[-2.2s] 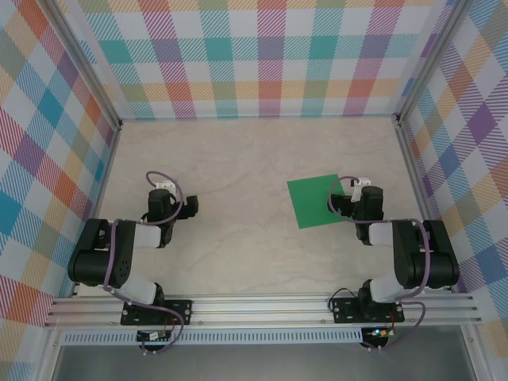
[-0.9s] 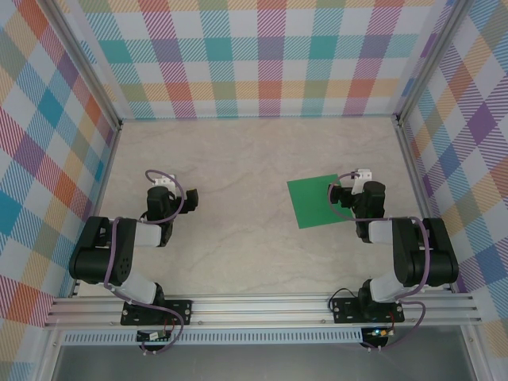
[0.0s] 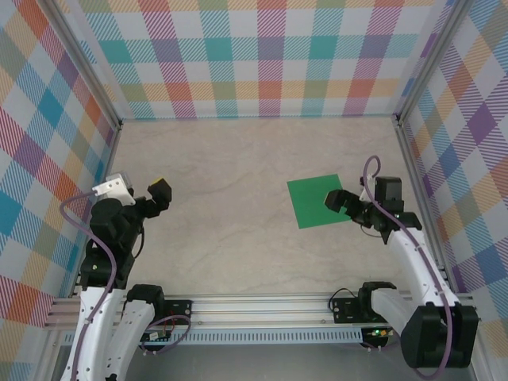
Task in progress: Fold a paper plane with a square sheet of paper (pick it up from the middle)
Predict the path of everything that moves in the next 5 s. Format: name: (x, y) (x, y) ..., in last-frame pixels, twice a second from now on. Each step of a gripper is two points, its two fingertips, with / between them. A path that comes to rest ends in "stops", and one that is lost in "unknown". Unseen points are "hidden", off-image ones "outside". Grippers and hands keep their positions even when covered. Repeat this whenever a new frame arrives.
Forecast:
green paper sheet: (319, 201) (319, 201) (319, 201) (318, 201) (313, 204) (308, 209) (303, 214) (298, 215) (294, 215) stops
robot's left gripper: (133, 188)/(162, 179) (152, 216)/(175, 202) (148, 219)/(174, 208) (144, 221)/(172, 210) (151, 222)/(179, 213) (178, 229)/(199, 218) (207, 239)/(227, 231) (210, 232)/(230, 223) (206, 230)/(227, 222) (201, 226)/(223, 217) (205, 228)/(227, 218)
robot's right gripper: (328, 199)/(349, 209) (318, 215)/(335, 224) (310, 208)/(327, 220) (297, 198)/(313, 206) (288, 206)/(303, 214) (287, 210)/(307, 216) (305, 221)/(323, 228) (293, 226)/(311, 232) (296, 217)/(319, 220) (281, 211)/(302, 212) (277, 214)/(299, 213)

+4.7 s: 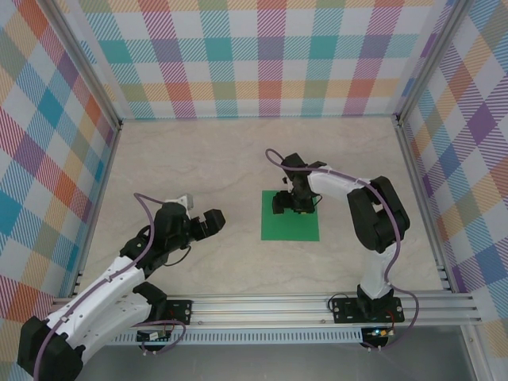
robot's left gripper: (200, 225)/(222, 217) (215, 230)/(237, 220) (243, 220)/(263, 215) (268, 216)/(279, 214) (268, 219)/(276, 217) (270, 218)/(277, 217) (270, 218)/(277, 216) (270, 218)/(278, 216) (270, 218)/(278, 216) (269, 219)/(277, 218) (271, 224)/(285, 222)
robot's right gripper: (278, 213)/(297, 213) (279, 211)/(306, 210) (290, 206)/(315, 210) (296, 207)/(316, 214) (298, 206)/(319, 213) (304, 207)/(319, 213) (293, 207)/(307, 214) (294, 191)/(308, 198) (292, 192)/(302, 201) (290, 193)/(300, 204) (287, 190)/(296, 203)

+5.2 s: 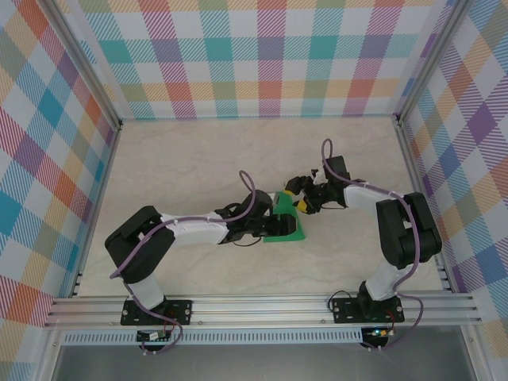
robot's left gripper: (277, 228)/(295, 227) (291, 226)/(305, 225) (290, 226)/(290, 226) (272, 223)/(272, 223) (270, 226)/(271, 226) (260, 223)/(270, 222) (238, 213)/(250, 210) (238, 216)/(250, 212) (242, 218)/(253, 214) (253, 215)/(259, 212) (264, 214)/(264, 214)
robot's right gripper: (284, 191)/(294, 204) (284, 192)/(293, 204) (285, 191)/(295, 203) (288, 193)/(300, 201) (281, 204)/(292, 211) (281, 208)/(289, 213) stops

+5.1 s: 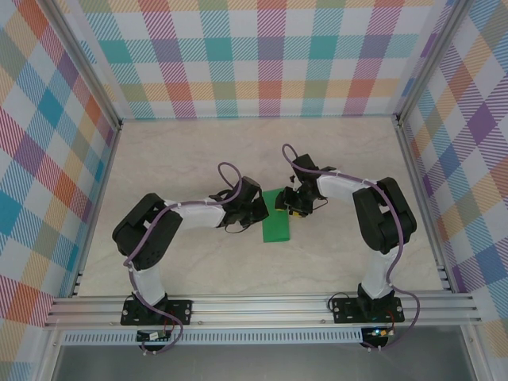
robot's right gripper: (279, 209)/(291, 213) (279, 209)/(291, 213) (289, 194)/(298, 198) (280, 203)/(285, 206) (279, 209)/(282, 211) (282, 216)/(284, 217) (282, 218)/(285, 220) (283, 224)/(285, 225) (283, 232)/(285, 233) (284, 237)/(287, 238) (284, 238)/(286, 239)

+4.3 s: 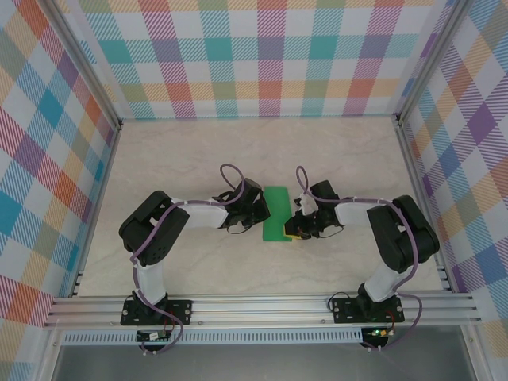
robot's right gripper: (283, 234)/(286, 235) (284, 237)/(286, 238) (284, 237)/(287, 238) (282, 201)/(284, 202) (282, 208)/(285, 210) (281, 201)/(284, 203) (282, 193)/(285, 195) stops

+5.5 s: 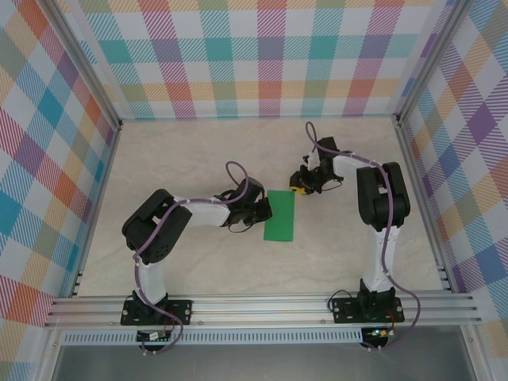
robot's left gripper: (269, 214)/(269, 214) (269, 215)/(269, 215) (269, 215)/(269, 215) (269, 215)/(269, 215) (269, 215)/(269, 215) (268, 215)/(268, 215) (268, 215)/(268, 215) (258, 220)/(264, 218) (248, 222)/(257, 217) (252, 222)/(260, 217) (258, 221)/(265, 217)
robot's right gripper: (288, 188)/(292, 190) (290, 188)/(293, 191) (286, 200)/(291, 203) (286, 212)/(291, 215) (286, 221)/(291, 224) (282, 233)/(288, 235) (284, 240)/(289, 242) (288, 231)/(296, 233) (285, 221)/(291, 223) stops

